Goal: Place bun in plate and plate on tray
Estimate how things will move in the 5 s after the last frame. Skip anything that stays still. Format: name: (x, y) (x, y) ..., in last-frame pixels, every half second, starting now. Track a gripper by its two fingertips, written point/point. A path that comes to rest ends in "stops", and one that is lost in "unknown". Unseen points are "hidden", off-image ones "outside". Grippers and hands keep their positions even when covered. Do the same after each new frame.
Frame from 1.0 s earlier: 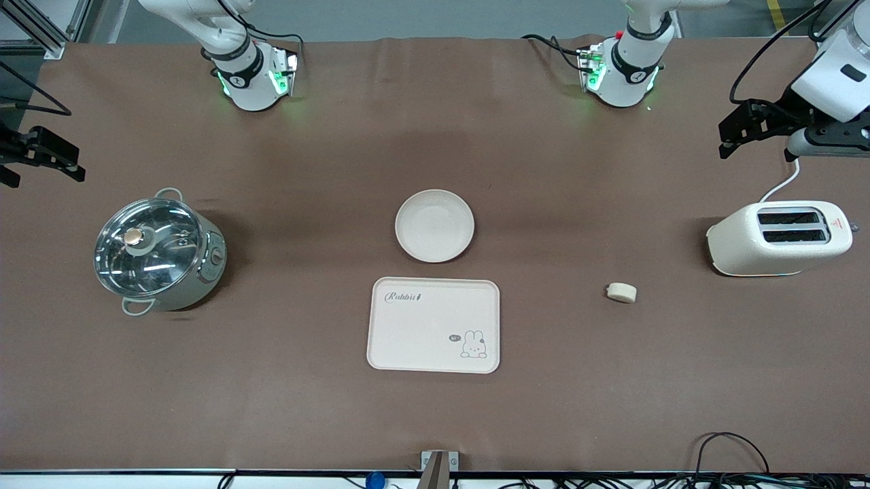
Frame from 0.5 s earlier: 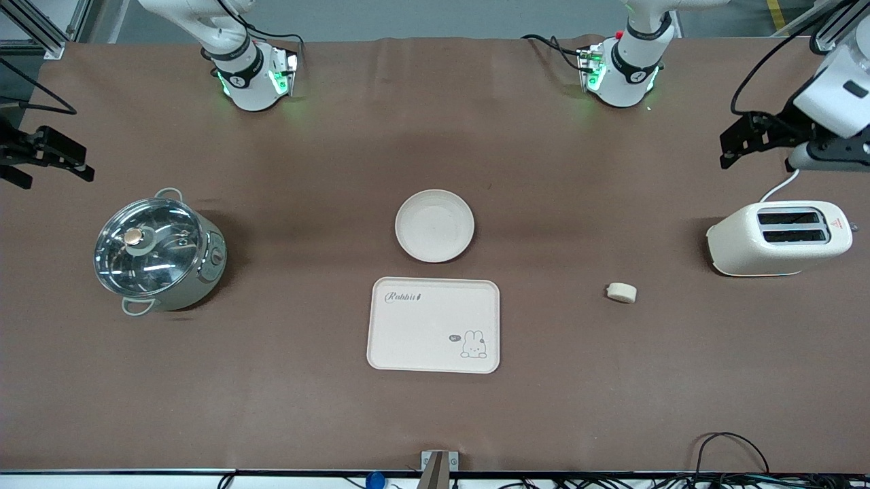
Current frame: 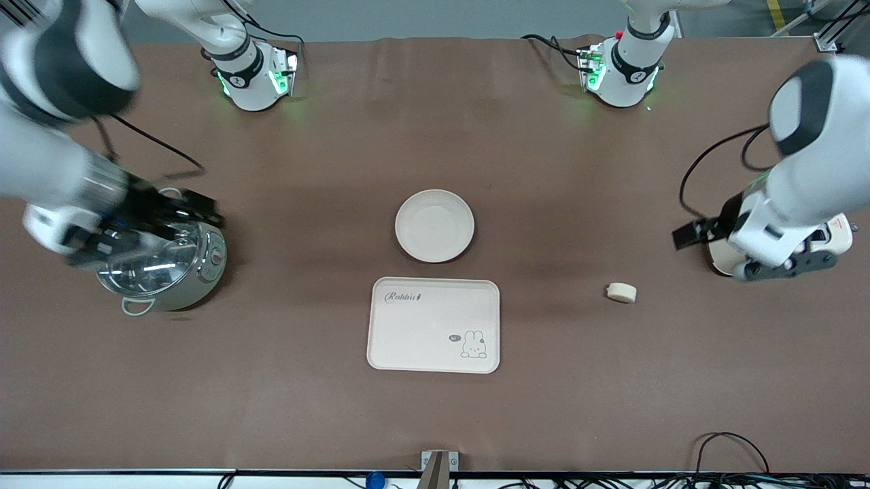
small white bun: (621, 292) (621, 292) (621, 292) (608, 289) (534, 264) (480, 245) (442, 231) (438, 230) (438, 230) (435, 226) (431, 223)
robot's left gripper: (679, 243)/(727, 235) (643, 292)/(676, 273) (620, 304)/(645, 282) (608, 299)/(620, 287) (530, 277)/(536, 270) (459, 235)/(465, 228) (437, 226)/(445, 217) (434, 243)/(455, 219) (493, 278)/(521, 250) (584, 286)/(623, 263) (670, 246)/(723, 231)
robot's right gripper: (174, 234)/(217, 222) (288, 271)/(324, 264) (288, 274)/(324, 267) (293, 263)/(328, 257) (331, 245)/(363, 239) (338, 239)/(370, 233) (341, 237)/(373, 231) (374, 227)/(404, 221) (392, 227)/(414, 221) (394, 228)/(395, 227) (388, 229)/(390, 229)

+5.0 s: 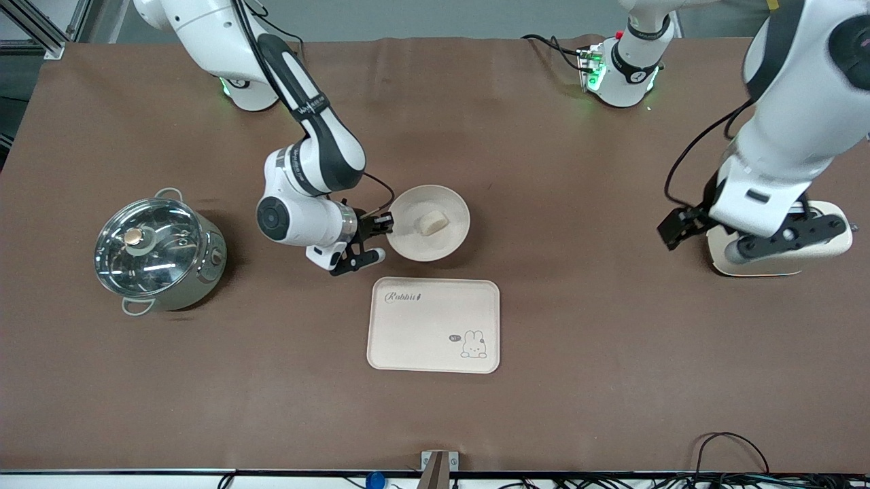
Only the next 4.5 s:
small white bun: (431, 223) (446, 280) (440, 303) (433, 312) (431, 317) stops
round cream plate: (428, 223) (443, 280) (438, 302) (429, 311) (427, 317) stops
robot's left gripper: (670, 246)/(723, 231) (727, 169)/(788, 164) (729, 150)/(788, 149) (714, 159)/(773, 160) (718, 162)/(777, 162) (724, 162)/(783, 161) stops
robot's right gripper: (388, 229)/(390, 229) (401, 280)/(402, 280) (399, 301)/(401, 301) (389, 305)/(390, 305) (387, 310)/(389, 310) (385, 313)/(389, 313) (359, 325)/(387, 327) (249, 317)/(282, 322) (115, 235)/(164, 239) (17, 158)/(74, 166)

